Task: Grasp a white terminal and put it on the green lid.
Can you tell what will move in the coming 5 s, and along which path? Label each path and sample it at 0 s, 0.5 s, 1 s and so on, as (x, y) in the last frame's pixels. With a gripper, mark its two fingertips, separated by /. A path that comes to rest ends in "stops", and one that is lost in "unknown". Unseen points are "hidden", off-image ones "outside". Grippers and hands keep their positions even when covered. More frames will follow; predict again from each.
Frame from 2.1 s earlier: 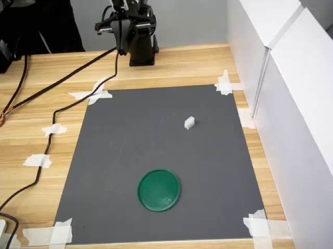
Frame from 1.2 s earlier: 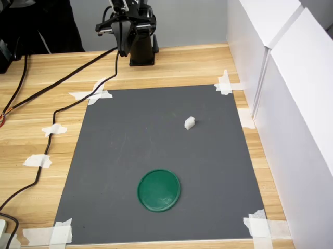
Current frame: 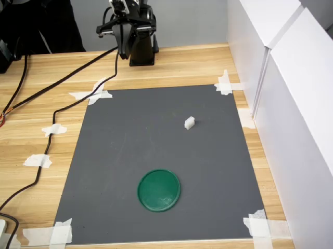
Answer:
gripper: (126, 59)/(126, 59) (119, 45)/(119, 45) (122, 43)/(122, 43) (134, 56)/(122, 59) (145, 76)/(113, 82) (173, 79)/(142, 89) (201, 93)/(174, 106) (214, 104)/(188, 118) (214, 105)/(188, 118) (214, 107)/(188, 119) (214, 103)/(188, 116)

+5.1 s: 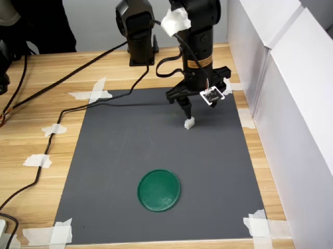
white terminal block: (189, 123) (189, 123) (189, 123) (189, 123) (185, 128) (163, 147) (160, 160) (157, 174) (154, 187) stops
gripper: (212, 104)/(185, 116) (201, 108)/(174, 118) (202, 116)/(175, 127) (199, 118)/(178, 126) (194, 120)/(183, 124) (171, 142)/(157, 146) (158, 172)/(144, 176) (159, 177)/(146, 181) (166, 180)/(143, 187) (162, 142)/(134, 149) (141, 92)/(139, 92)

